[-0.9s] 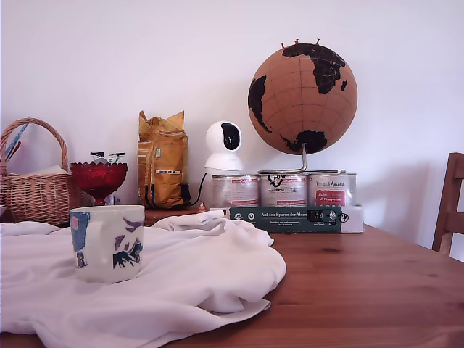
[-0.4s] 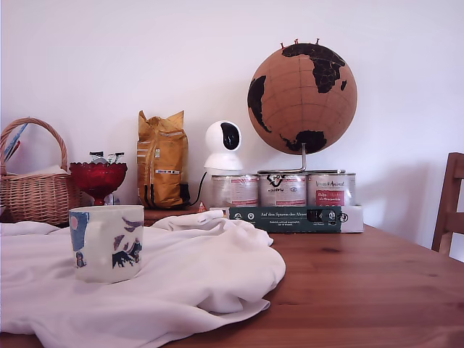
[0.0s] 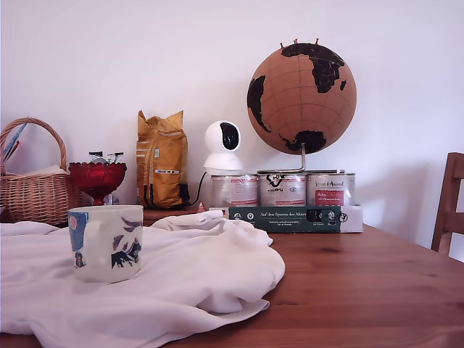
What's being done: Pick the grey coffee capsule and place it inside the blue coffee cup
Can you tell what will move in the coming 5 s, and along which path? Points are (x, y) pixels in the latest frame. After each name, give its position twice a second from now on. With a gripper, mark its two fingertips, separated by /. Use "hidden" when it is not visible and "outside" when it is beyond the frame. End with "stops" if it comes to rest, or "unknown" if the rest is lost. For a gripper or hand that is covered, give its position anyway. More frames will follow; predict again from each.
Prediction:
grey coffee capsule: hidden hidden hidden hidden hidden hidden hidden hidden (91, 190) (92, 150) (99, 161)
gripper: outside outside outside outside outside outside outside (57, 208)/(78, 193) (88, 193)/(106, 177) (92, 158)/(111, 141) (96, 169)/(116, 152)

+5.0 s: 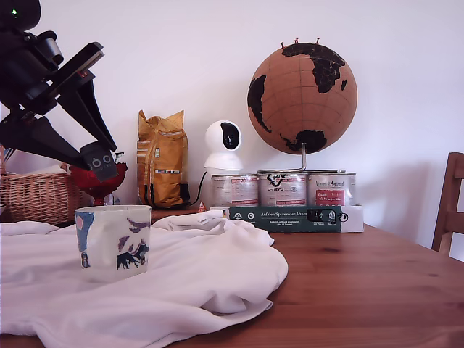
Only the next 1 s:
gripper: (96, 169)/(116, 152) (93, 172)/(120, 150) (72, 162)/(79, 159)

